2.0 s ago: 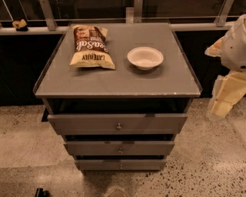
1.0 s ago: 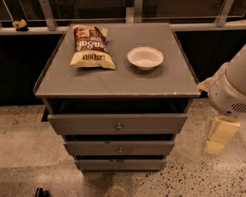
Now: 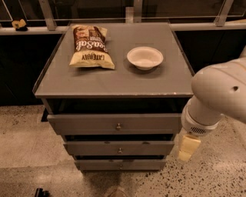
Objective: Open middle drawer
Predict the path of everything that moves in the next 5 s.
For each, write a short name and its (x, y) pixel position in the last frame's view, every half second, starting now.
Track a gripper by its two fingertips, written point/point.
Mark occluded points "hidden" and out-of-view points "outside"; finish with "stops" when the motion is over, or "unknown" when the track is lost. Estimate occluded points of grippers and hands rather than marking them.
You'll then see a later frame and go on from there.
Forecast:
robot gripper: (183, 110)/(182, 160) (183, 114)/(179, 160) (189, 117)/(183, 164) (190, 117)/(182, 167) (188, 117)/(179, 174) (185, 148)/(175, 191) (178, 173)/(168, 195) (169, 186)/(159, 195) (159, 183)/(150, 195) (155, 173)/(146, 195) (153, 169)/(145, 195)

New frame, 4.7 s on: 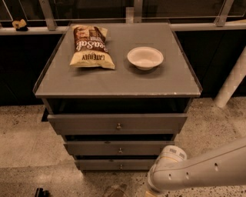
robot gripper: (153, 169)/(145, 195) (154, 169)/(146, 195) (156, 169)/(148, 195) (163, 160)/(150, 195) (163, 157)/(149, 193) (160, 157)/(147, 194) (155, 160)/(146, 195) (154, 154)/(146, 193) (153, 146)/(145, 183) (153, 149)/(140, 184) (148, 151)/(135, 186)

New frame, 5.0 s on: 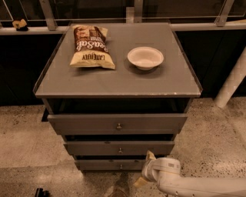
robot gripper: (148, 151)/(135, 186) (150, 149)/(136, 184) (152, 145)/(138, 181) (148, 138)/(132, 170) (146, 136)/(129, 166) (146, 136)/(129, 166) (147, 135)/(130, 164) (146, 137)/(132, 159) (145, 138)/(135, 156) (145, 139)/(137, 154) (145, 140)/(137, 156)

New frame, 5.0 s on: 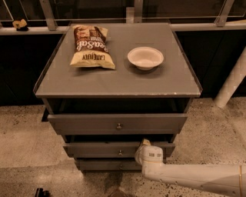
gray drawer with metal knob: (120, 148) (119, 148) (119, 149) (120, 149) (120, 150) (120, 151) (120, 152) (120, 152) (120, 153) stops
robot gripper: (145, 140)/(137, 156) (145, 140)/(137, 156) (145, 140)/(137, 157) (145, 141)/(138, 158) (145, 141)/(138, 159) (145, 142)/(138, 160) (145, 144)/(139, 162) (145, 144)/(139, 162) (145, 145)/(140, 163) (146, 150)/(142, 161) (146, 150)/(142, 161)

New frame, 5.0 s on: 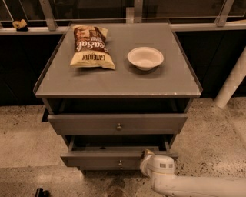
robot gripper: (146, 150)/(142, 161) (146, 149)/(142, 161) (146, 149)/(137, 169) (150, 144)/(135, 177) (150, 142)/(135, 180) (148, 142)/(134, 180) (147, 145)/(135, 176) (144, 154)/(140, 165) (144, 156)/(142, 160) (145, 154)/(143, 158) (146, 153)/(145, 157)

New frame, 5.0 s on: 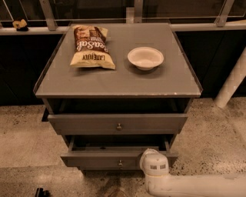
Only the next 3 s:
robot gripper: (146, 153)/(145, 157) (148, 152)/(147, 155) (150, 150)/(149, 153) (151, 149)/(150, 152) (151, 149)/(150, 153) (151, 149)/(150, 153) (155, 139)/(148, 159)

